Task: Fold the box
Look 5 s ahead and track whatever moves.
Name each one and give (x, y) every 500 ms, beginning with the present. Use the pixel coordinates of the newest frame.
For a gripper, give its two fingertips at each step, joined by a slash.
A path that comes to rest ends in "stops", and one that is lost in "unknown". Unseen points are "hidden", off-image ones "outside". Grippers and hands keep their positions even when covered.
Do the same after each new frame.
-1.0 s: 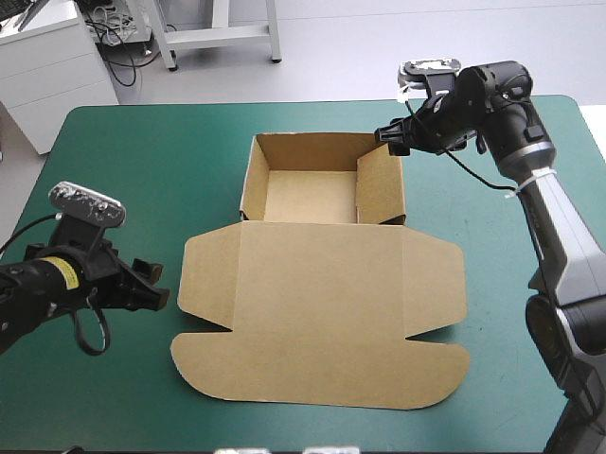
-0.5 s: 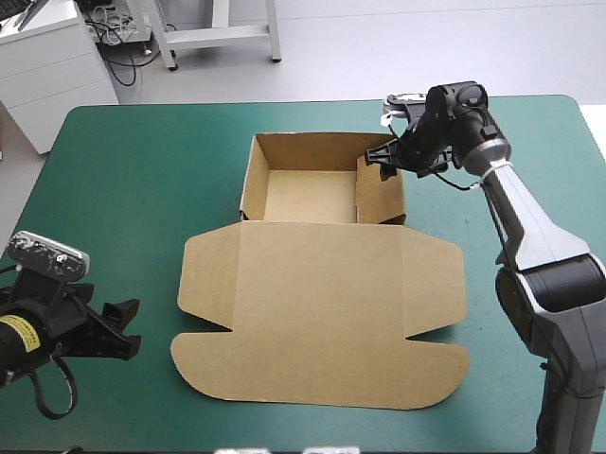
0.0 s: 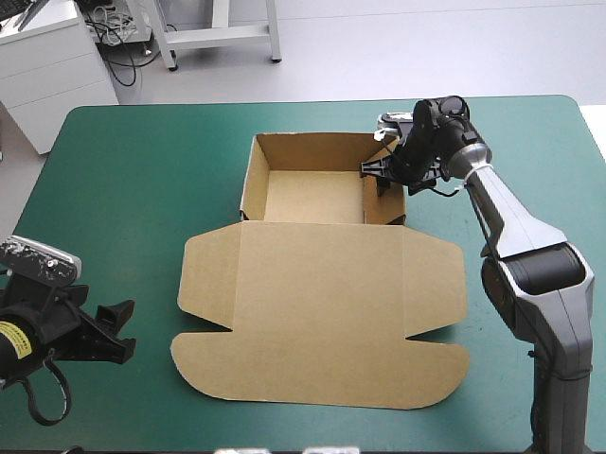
brown cardboard box: (322, 278) (354, 272) (387, 265) (462, 256) (503, 257) stops
left gripper: (88, 287)/(134, 302) (89, 286)/(134, 302) (89, 286)/(134, 303) (89, 286)/(134, 303) (89, 286)/(134, 303) (88, 285)/(133, 302) (85, 285)/(130, 302) (70, 286)/(117, 300) (56, 288)/(105, 298) (48, 293)/(97, 301) (77, 320)/(118, 331)
right gripper: (380, 196)/(411, 194) (409, 189)/(430, 188) (438, 183)/(450, 182) (539, 184)/(548, 185) (588, 202)/(597, 204) (583, 183)/(603, 188) (570, 163)/(601, 170) (527, 174)/(559, 172) (485, 186)/(518, 175) (451, 207)/(484, 189) (463, 277)/(491, 263)

